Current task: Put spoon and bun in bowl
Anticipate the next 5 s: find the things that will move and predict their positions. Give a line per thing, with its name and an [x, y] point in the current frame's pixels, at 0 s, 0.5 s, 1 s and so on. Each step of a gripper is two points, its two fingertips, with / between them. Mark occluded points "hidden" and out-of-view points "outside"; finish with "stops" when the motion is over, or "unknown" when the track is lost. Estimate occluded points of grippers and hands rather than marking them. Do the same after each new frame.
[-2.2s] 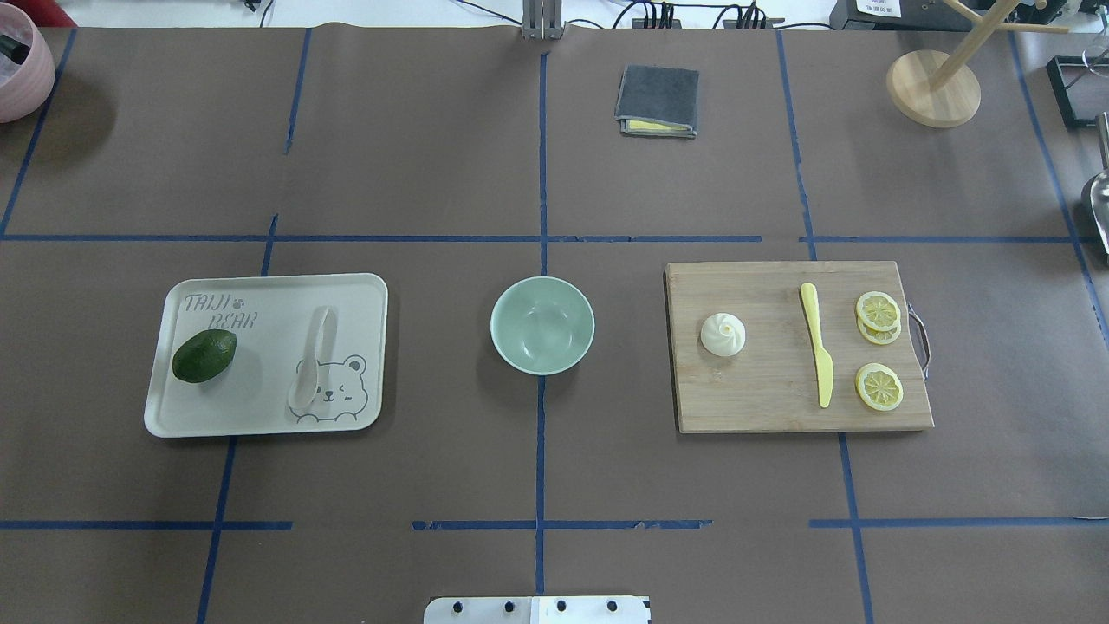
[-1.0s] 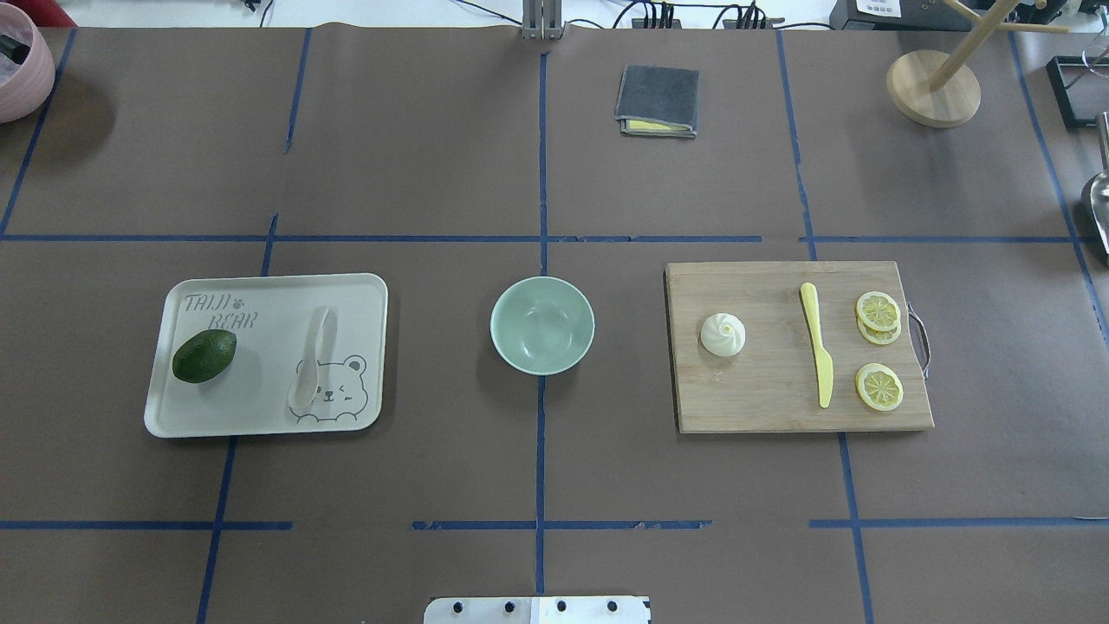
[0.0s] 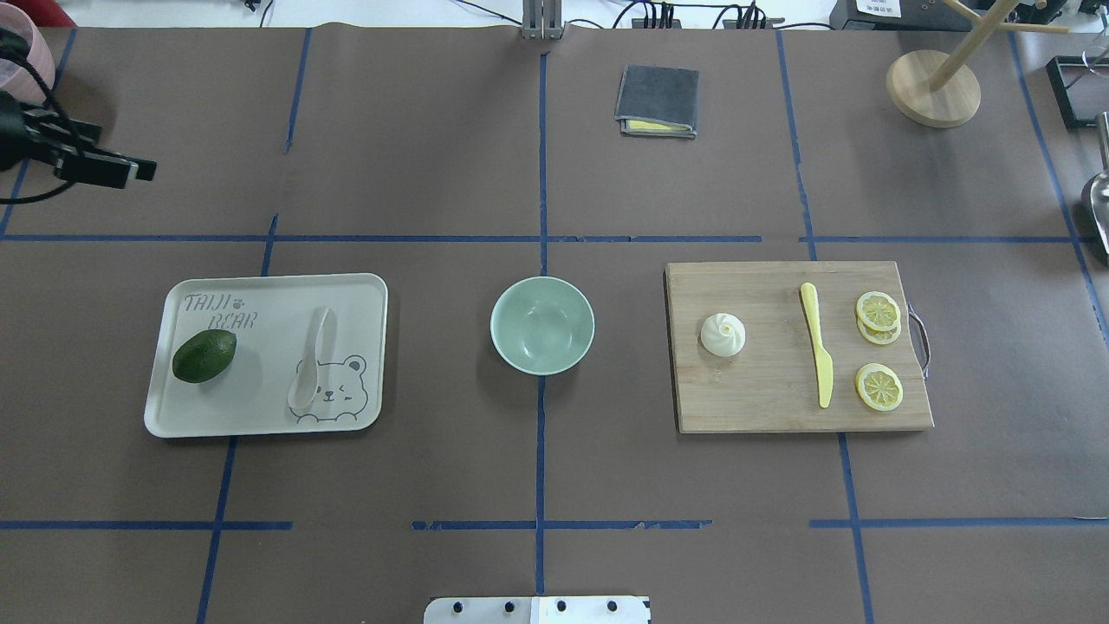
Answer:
white ceramic spoon: [312, 361] [312, 361] [312, 361] [312, 361] [312, 361] [334, 351] [359, 340] [454, 326] [507, 327] [523, 322] [522, 317]
robot's left gripper: [103, 137]/[155, 171] [200, 216]/[260, 235] [259, 299]/[319, 309] [289, 324]/[331, 331] [303, 337]/[333, 341] [314, 337]/[325, 338] [354, 322]/[365, 321] [450, 306]/[462, 301] [509, 318]/[520, 312] [513, 309]/[524, 303] [495, 307]/[528, 292]

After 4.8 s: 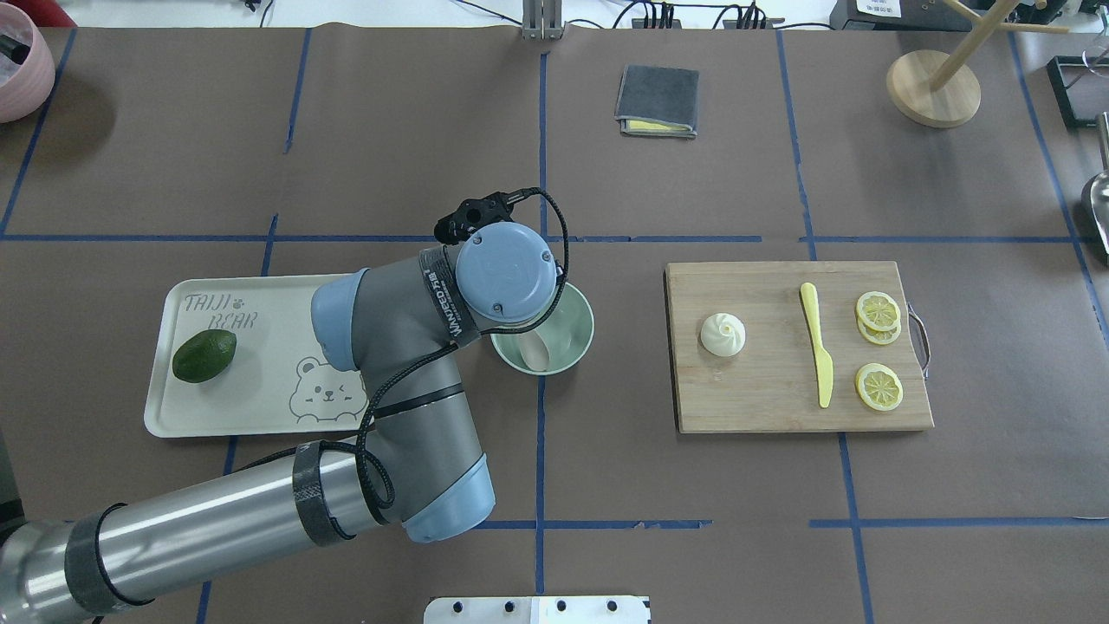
white steamed bun: [723, 335] [723, 335] [723, 335] [723, 335] [723, 335] [723, 335] [723, 335] [722, 334] [711, 331] [645, 333] [580, 334]
robot's left gripper: [504, 305]/[522, 296] [456, 308]/[521, 291] [309, 211]/[380, 229] [32, 105]/[93, 151] outside outside outside outside stops
robot's right gripper: outside outside [1088, 176]/outside [985, 187]/[1047, 174] [861, 205]/[924, 194] [772, 276]/[836, 260] [706, 336]/[764, 320] [700, 342]/[745, 330] [706, 334]/[716, 331] [627, 309]/[637, 308] [561, 308]/[579, 306]

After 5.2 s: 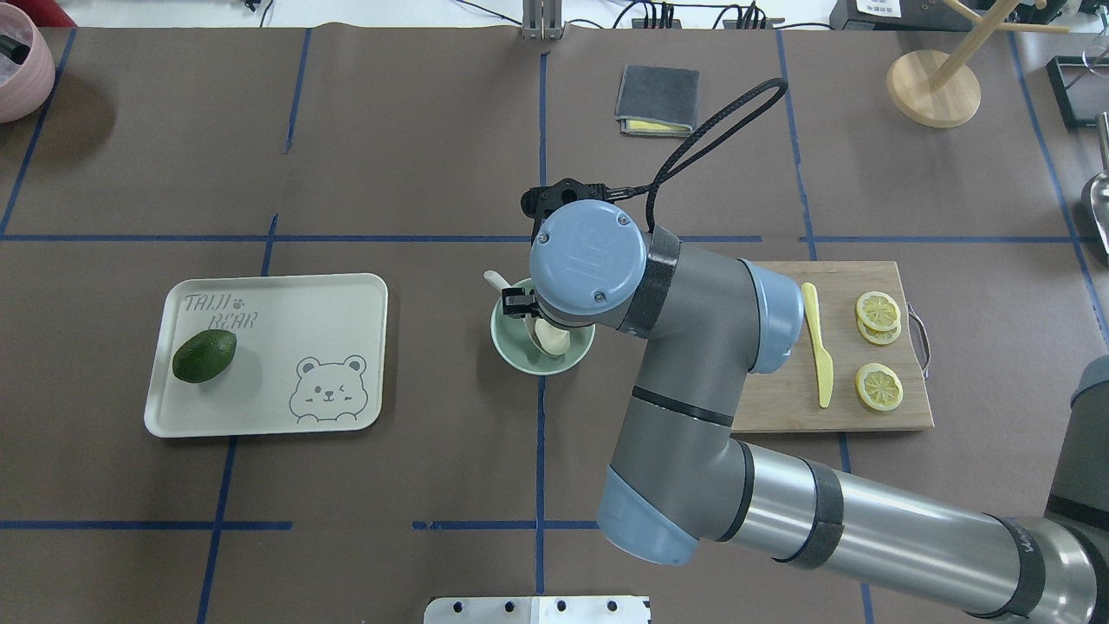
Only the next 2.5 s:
robot's right gripper: [543, 309]/[587, 306] [554, 282]/[625, 275] [715, 188]/[782, 168] [970, 152]/[1032, 121] outside outside

